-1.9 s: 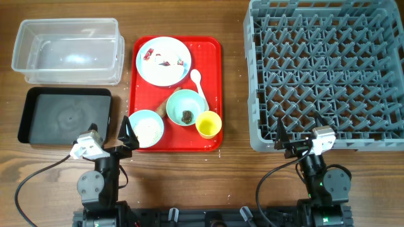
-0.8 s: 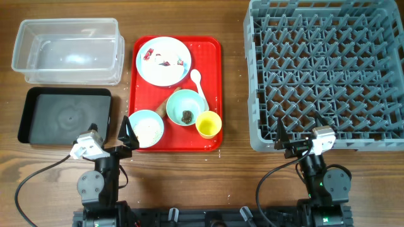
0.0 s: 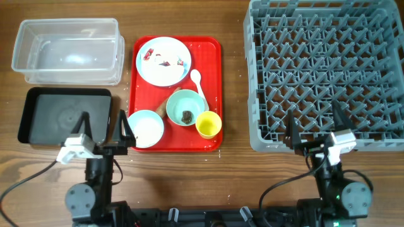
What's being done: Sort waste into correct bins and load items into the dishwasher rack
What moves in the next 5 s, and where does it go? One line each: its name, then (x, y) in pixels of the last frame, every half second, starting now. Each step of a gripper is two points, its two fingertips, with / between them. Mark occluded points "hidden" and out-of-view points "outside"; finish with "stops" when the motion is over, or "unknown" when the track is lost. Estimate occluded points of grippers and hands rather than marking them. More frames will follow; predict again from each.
crumpled white napkin: (163, 65) (163, 65) (163, 65) (164, 65) (159, 62) (136, 49) (110, 49) (85, 61) stops
red wrapper: (162, 59) (162, 59) (162, 59) (163, 59) (160, 56) (138, 43) (108, 45) (71, 62) stops
light blue bowl: (144, 129) (144, 129) (144, 129) (144, 129) (144, 129) (144, 129) (144, 129) (144, 129) (144, 129) (143, 128) (128, 113)
white rice: (147, 132) (147, 132) (147, 132) (147, 132) (147, 132) (147, 132) (147, 132) (147, 132) (147, 132) (146, 131) (130, 117)
robot's left gripper: (86, 111)/(120, 109) (102, 42)/(134, 34) (134, 53)/(162, 42) (158, 68)/(178, 50) (161, 75)/(167, 68) (157, 67)/(157, 67) (79, 34)/(83, 28) (71, 59)/(91, 36) (135, 105)/(163, 99) (158, 130)/(172, 129) (161, 133)/(161, 133)
robot's right gripper: (291, 109)/(332, 99) (277, 69)/(312, 57) (262, 73)/(291, 66) (261, 74)/(290, 68) (261, 77)/(290, 72) (261, 75)/(290, 70) (261, 70)/(290, 66) (262, 69)/(290, 66) (263, 64)/(292, 61) (263, 66)/(292, 64) (263, 68)/(292, 66)

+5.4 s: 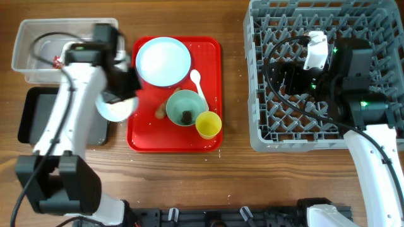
light blue bowl: (117, 102) (89, 95) (74, 92) (77, 93) (86, 96) (113, 111) (141, 125) (152, 131) stops
white rice: (119, 106) (91, 113) (75, 118) (77, 119) stops
yellow cup: (208, 124) (208, 124) (208, 124) (208, 124) (208, 124) (208, 124) (208, 124) (208, 124) (210, 124) (211, 104) (207, 77)
robot's left gripper: (135, 94)/(135, 94) (72, 85)/(72, 85) (58, 75)/(58, 75) (52, 76)/(52, 76) (84, 85)/(84, 85) (152, 115)/(152, 115) (166, 133)/(181, 131) (185, 107)/(202, 109) (198, 119)/(202, 120) (206, 120)/(206, 120) (194, 74)/(194, 74)
robot's right gripper: (263, 68)/(292, 66) (263, 66)/(292, 64) (263, 68)/(292, 66) (263, 69)/(292, 67) (263, 67)/(292, 65) (263, 66)/(292, 63) (264, 64)/(293, 62) (264, 64)/(293, 61) (264, 64)/(293, 61) (264, 63)/(293, 62) (242, 60)/(259, 50)

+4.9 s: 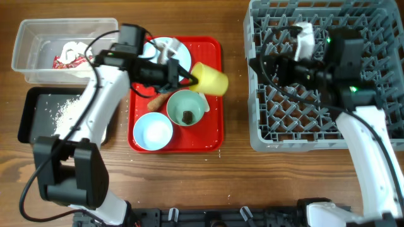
yellow cup: (209, 79) (200, 69) (195, 62) (201, 56) (232, 68) (276, 93) (275, 109) (274, 124) (273, 130) stops
green bowl: (186, 107) (186, 107) (186, 107) (186, 107) (186, 107) (186, 107) (186, 107) (186, 107) (186, 107) (185, 105) (178, 96)
brown food scrap: (187, 117) (187, 117) (187, 117) (187, 117) (187, 117) (187, 117) (187, 117) (187, 117) (187, 117) (186, 114) (178, 103)
robot's left gripper: (198, 82)/(198, 82) (189, 67)/(189, 67) (189, 67)/(189, 67) (189, 69)/(188, 65) (186, 72)/(188, 68) (165, 78)/(172, 74) (159, 79)/(167, 76) (158, 79)/(166, 76) (178, 87)/(192, 86) (197, 107)/(204, 110) (210, 106)/(210, 106)
robot's right gripper: (249, 61)/(272, 56) (214, 73)/(217, 57) (199, 73)/(201, 62) (201, 70)/(203, 57) (227, 56)/(237, 53) (271, 92)/(292, 93) (275, 123)/(295, 123) (264, 112)/(289, 113) (257, 73)/(285, 75) stops

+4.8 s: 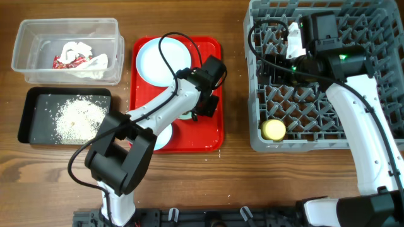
green bowl: (184, 103) (169, 86) (98, 86) (88, 86) (77, 87) (106, 93) (145, 101) (184, 109) (189, 110) stops
brown food scrap: (186, 111) (166, 91) (97, 89) (92, 100) (87, 112) (87, 114) (87, 115) (87, 115) hidden hidden hidden
robot's left gripper: (202, 109)/(202, 109) (187, 84)/(187, 84) (106, 75)/(106, 75) (71, 84)/(71, 84) (63, 78)/(63, 78) (115, 76)/(115, 76) (182, 102)/(182, 102) (188, 105)/(194, 107) (145, 80)/(162, 85) (151, 101)/(165, 106) (156, 107)/(162, 109)
robot's right gripper: (258, 73)/(286, 75) (258, 73)/(287, 75) (257, 70)/(286, 72) (257, 69)/(286, 71) (257, 70)/(286, 72) (256, 66)/(287, 68) (253, 60)/(284, 62) stops

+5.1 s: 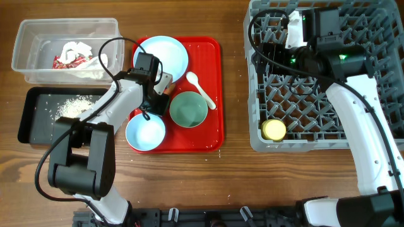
green bowl: (189, 109) (189, 109) (189, 109) (189, 109) (189, 109) (189, 109) (189, 109) (189, 109) (182, 107) (171, 103) (167, 101)
carrot: (163, 98) (162, 89) (157, 68) hidden (60, 117) (61, 122) stops
robot's left gripper: (158, 107)/(161, 108) (162, 100)/(165, 101) (148, 80)/(153, 81) (53, 94)/(55, 90) (68, 123)/(70, 118) (66, 129)/(71, 114) (103, 94)/(113, 84) (181, 96)/(192, 96) (182, 109)/(193, 112) (157, 106)/(167, 106) (165, 95)/(176, 94)
robot's right gripper: (253, 58)/(284, 60) (253, 57)/(284, 59) (253, 57)/(284, 59) (253, 56)/(284, 58) (253, 56)/(284, 58) (249, 53)/(280, 55) (219, 57)/(248, 54) (228, 57)/(257, 57) (228, 59)/(257, 58) (228, 59)/(257, 58) (223, 58)/(252, 57)

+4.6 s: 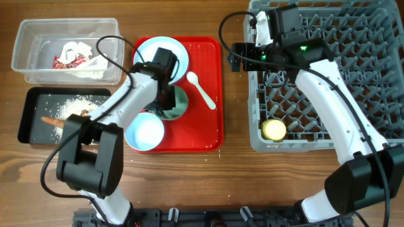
green bowl: (169, 102) (166, 101) (164, 100) (166, 98) (169, 96) (171, 95) hidden (280, 19) (271, 30) (267, 32) (267, 32)
robot's left gripper: (154, 106)/(164, 105) (167, 96)/(178, 96) (147, 84)/(162, 81) (72, 88)/(98, 69) (68, 88)/(94, 68) stops
robot's right gripper: (228, 59)/(257, 58) (223, 57)/(252, 56) (184, 81)/(208, 75) (178, 96)/(189, 95) (183, 98)/(183, 99) (230, 45)/(230, 45) outside (290, 12)/(291, 12) (264, 22)/(280, 8) (190, 63)/(210, 48) (163, 114)/(172, 114)

